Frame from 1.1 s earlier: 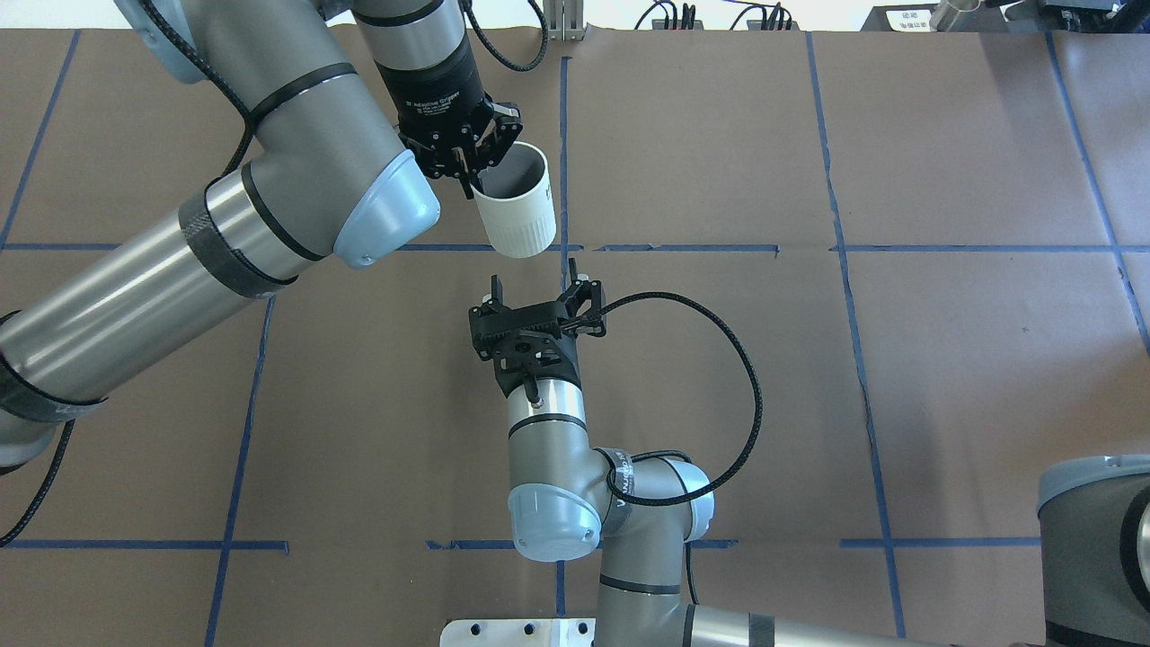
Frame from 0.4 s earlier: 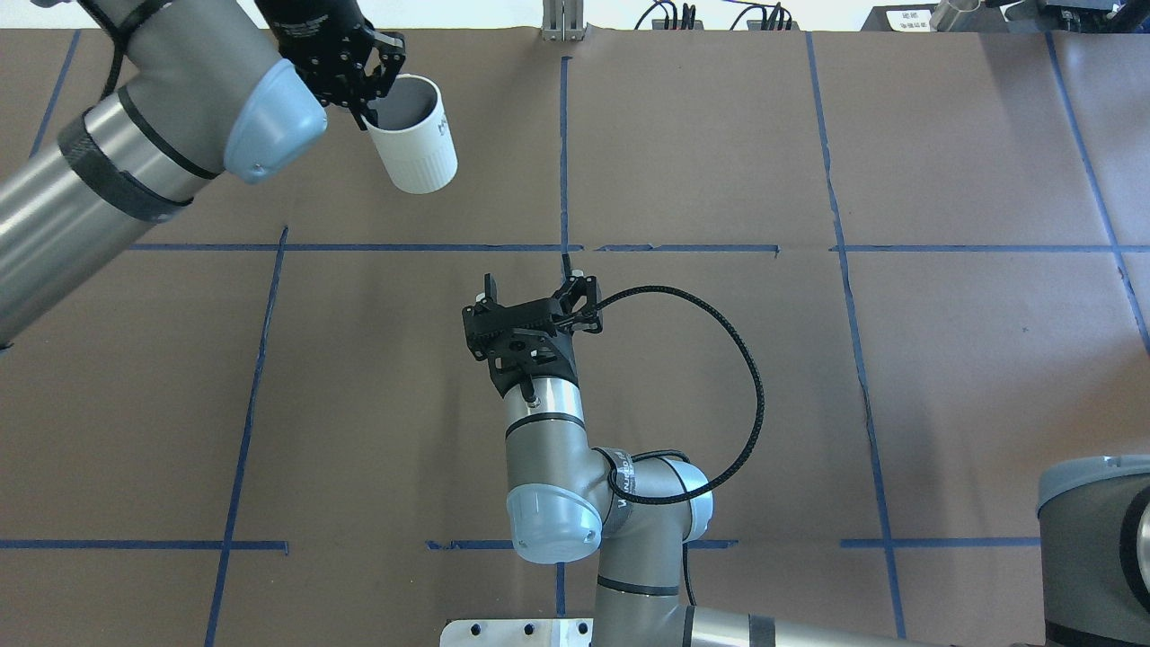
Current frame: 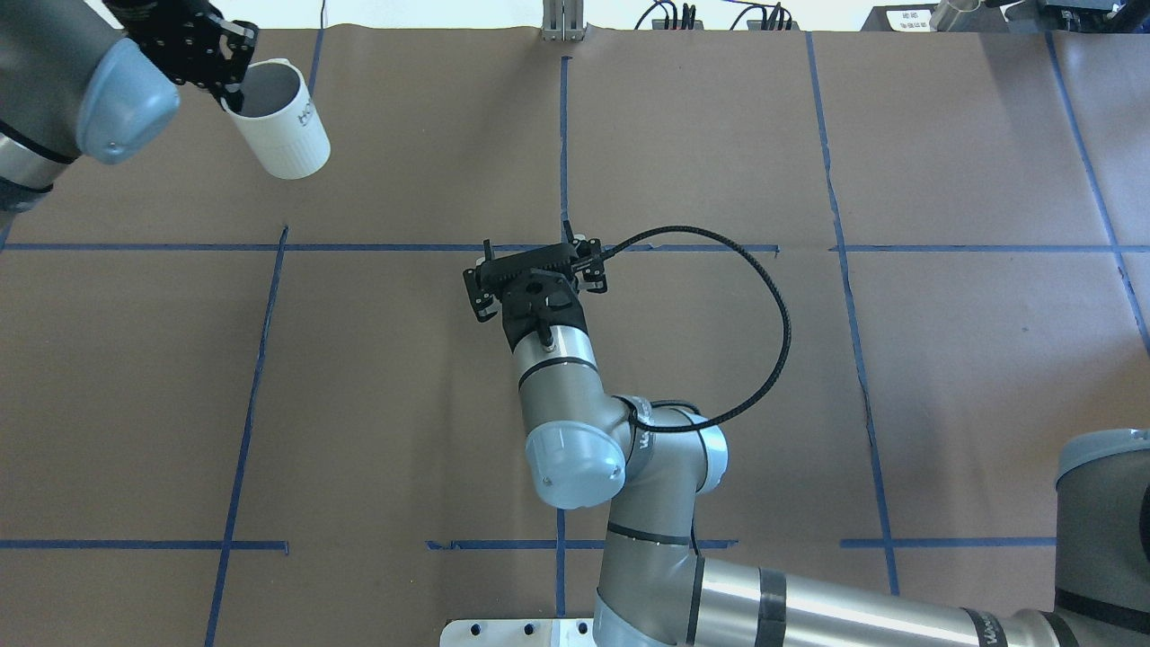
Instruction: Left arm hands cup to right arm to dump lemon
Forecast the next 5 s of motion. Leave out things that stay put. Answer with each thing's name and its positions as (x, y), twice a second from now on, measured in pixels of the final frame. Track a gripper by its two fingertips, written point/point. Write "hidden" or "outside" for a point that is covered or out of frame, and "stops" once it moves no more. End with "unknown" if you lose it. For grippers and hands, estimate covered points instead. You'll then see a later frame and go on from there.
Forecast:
white mug with handle: (280, 120) (158, 177) (107, 236) (128, 291) (131, 305) stops
robot's left gripper: (238, 106)/(242, 105) (106, 156)/(110, 156) (47, 226)/(51, 227) (83, 283)/(87, 283) (93, 297)/(98, 297) (44, 286)/(99, 293) outside outside outside outside outside
robot's right gripper: (491, 244)/(563, 227) (552, 190)/(619, 174) (649, 143)/(715, 130) (790, 121)/(854, 110) (840, 118)/(906, 105) (911, 102)/(977, 85) (1099, 140)/outside outside outside outside outside

